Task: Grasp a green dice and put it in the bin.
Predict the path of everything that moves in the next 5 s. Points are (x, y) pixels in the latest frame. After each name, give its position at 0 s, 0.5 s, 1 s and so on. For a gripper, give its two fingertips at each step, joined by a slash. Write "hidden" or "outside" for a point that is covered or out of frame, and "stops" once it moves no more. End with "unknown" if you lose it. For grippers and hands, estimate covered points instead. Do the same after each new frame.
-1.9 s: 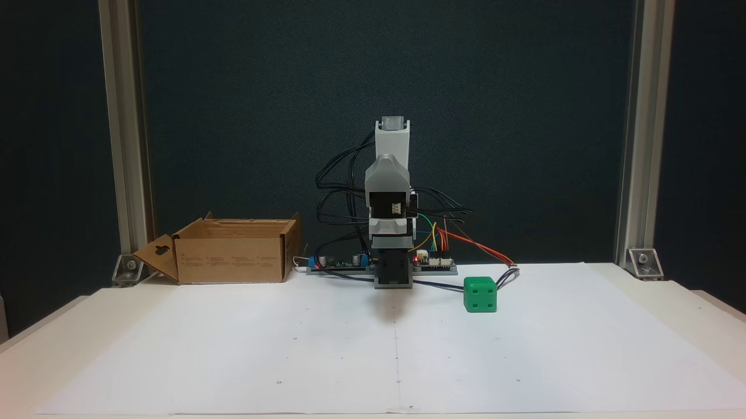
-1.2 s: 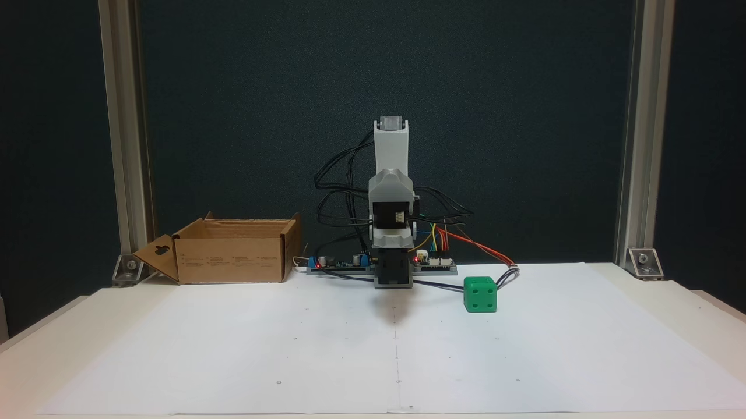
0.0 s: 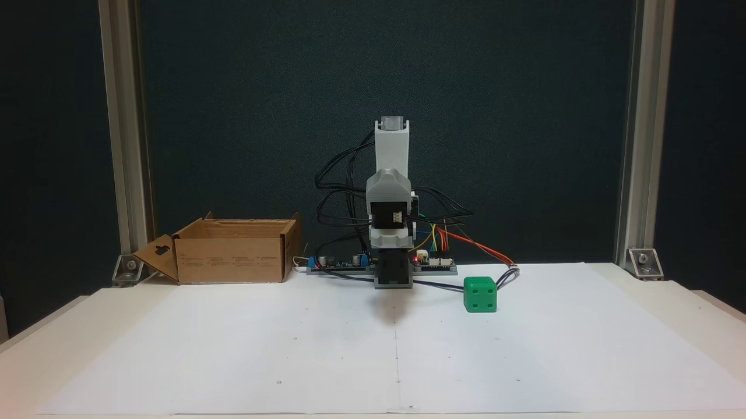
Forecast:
gripper: (388, 171)/(388, 240) (386, 177)/(386, 246) (416, 212)/(405, 256) (446, 247)/(424, 267) (439, 237)/(422, 245) (438, 225)/(425, 228) (444, 220)/(435, 223) (452, 233)/(444, 231) (467, 244)/(454, 240) (473, 251)/(462, 246) (474, 260)/(465, 254)

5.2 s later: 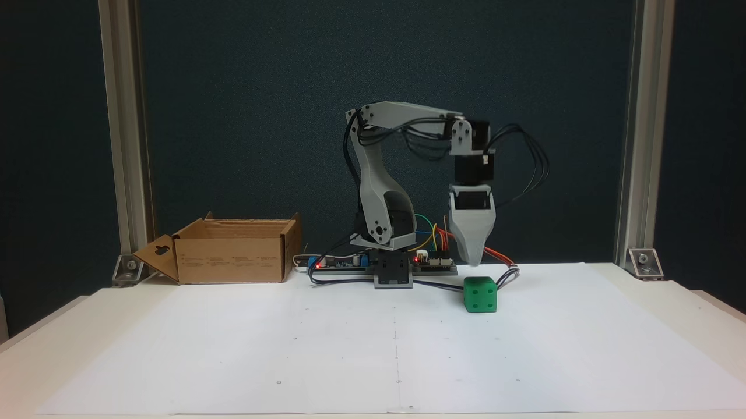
green dice: (480, 294) (480, 294) (480, 294) (480, 294) (480, 294) (480, 294) (480, 294) (479, 292) (477, 279) (454, 236) (377, 217)
gripper: (474, 264)/(465, 258) (479, 275)/(471, 270) (479, 277)/(471, 273) (483, 282)/(475, 277) (482, 297)/(476, 289) (480, 307)/(476, 297) (477, 310)/(476, 297) (476, 309)/(476, 296) (473, 295)/(474, 284) (445, 253)/(455, 244) (365, 230)/(383, 227)

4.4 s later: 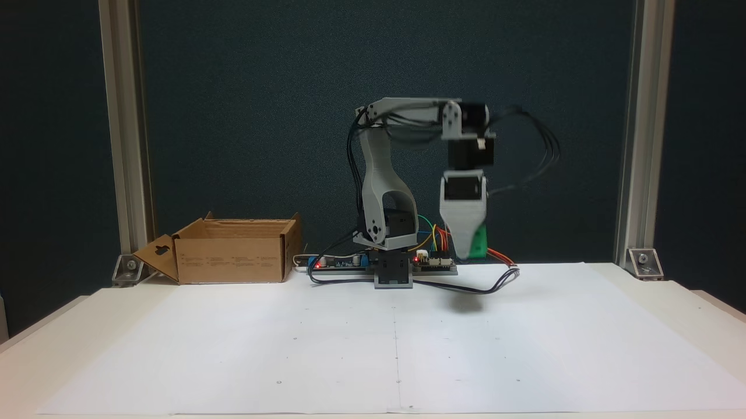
green dice: (470, 240) (392, 221) (315, 202) (238, 183) hidden hidden hidden hidden hidden hidden hidden
gripper: (462, 257)/(470, 248) (381, 234)/(397, 230) (300, 211)/(325, 212) (219, 189)/(253, 194) (191, 198)/(232, 211) (189, 200)/(233, 222) (298, 174)/(320, 213) (369, 181)/(376, 230) (382, 226)/(386, 279) (385, 211)/(387, 276) (386, 163)/(387, 232)

